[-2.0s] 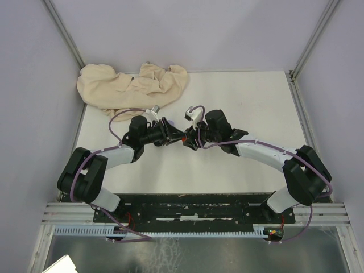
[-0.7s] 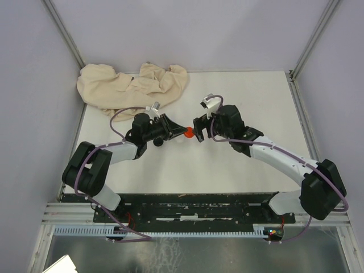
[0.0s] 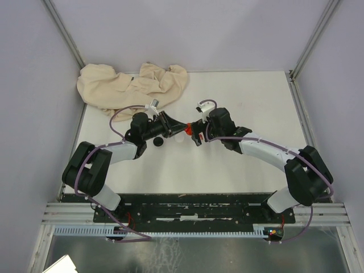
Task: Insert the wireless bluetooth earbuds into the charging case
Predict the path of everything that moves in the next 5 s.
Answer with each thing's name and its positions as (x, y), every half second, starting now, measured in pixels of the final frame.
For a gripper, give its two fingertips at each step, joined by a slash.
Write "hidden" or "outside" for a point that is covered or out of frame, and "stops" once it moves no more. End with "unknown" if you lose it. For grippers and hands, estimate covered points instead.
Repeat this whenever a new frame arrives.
orange charging case: (189, 129) (183, 123) (178, 119) (173, 120) (173, 120) (173, 120) (173, 121) (178, 123) (185, 125) (188, 125) (189, 125)
robot's left gripper: (186, 127)/(187, 126) (187, 124)/(188, 122) (172, 116)/(172, 115) (170, 120)/(170, 118) (170, 119)/(170, 118) (169, 119)/(169, 118) (170, 120)/(170, 118) (174, 123)/(174, 121) (183, 124)/(183, 121) (186, 123)/(186, 121) (188, 124)/(187, 122)
robot's right gripper: (193, 137)/(208, 128) (192, 133)/(207, 125) (195, 131)/(208, 125) (196, 135)/(204, 131) (197, 137)/(204, 133) (197, 135)/(203, 133) (200, 134)/(201, 133) (199, 122)/(200, 121) (194, 121)/(196, 120) (188, 122)/(189, 121) (188, 123)/(189, 121)

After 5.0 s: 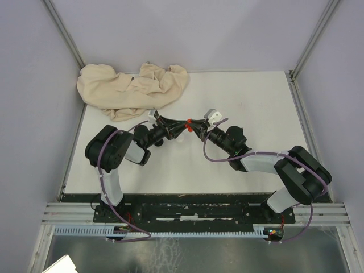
robot's right gripper: (188, 123)/(189, 121) (189, 123)/(190, 122) (189, 124)/(190, 123) (189, 125)/(195, 118) (202, 100)/(213, 96) (203, 131)/(214, 127) (205, 134)/(214, 131) (206, 134)/(214, 131) (209, 133)/(212, 132) (210, 130)/(210, 129) (204, 111)/(205, 111)

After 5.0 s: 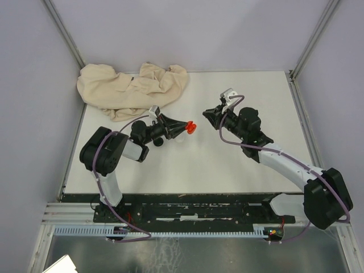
orange charging case: (191, 127) (194, 126) (193, 125) (193, 125) (194, 124) (193, 122) (189, 119) (188, 119) (187, 120) (189, 120) (188, 126)
robot's left gripper: (188, 126)/(188, 124) (191, 125)/(191, 123) (191, 124)/(191, 122) (192, 123)/(191, 121) (192, 123)/(192, 121) (190, 121)/(190, 119) (185, 116)/(184, 113) (186, 119)/(185, 116) (186, 120)/(185, 118) (187, 122)/(186, 119) (187, 125)/(186, 122)
robot's right gripper: (204, 112)/(205, 111) (196, 118)/(197, 117) (194, 119)/(195, 119) (195, 122)/(195, 122) (194, 125)/(198, 119) (203, 113)/(215, 106) (196, 129)/(213, 119) (185, 125)/(202, 115) (187, 123)/(204, 113) (191, 124)/(208, 113) (204, 122)/(222, 113)

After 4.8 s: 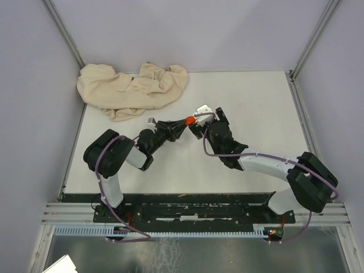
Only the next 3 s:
orange charging case: (190, 121) (185, 136) (175, 149) (174, 155) stops
robot's left gripper: (187, 123)/(186, 120) (183, 137)/(183, 135) (170, 151)/(172, 149) (169, 154)/(171, 152) (167, 157)/(171, 153) (156, 153)/(166, 146) (146, 124)/(158, 116)
robot's right gripper: (197, 122)/(215, 112) (212, 117)/(232, 112) (210, 121)/(230, 115) (211, 121)/(230, 115) (210, 121)/(229, 115) (211, 121)/(230, 115) (221, 113)/(241, 114)

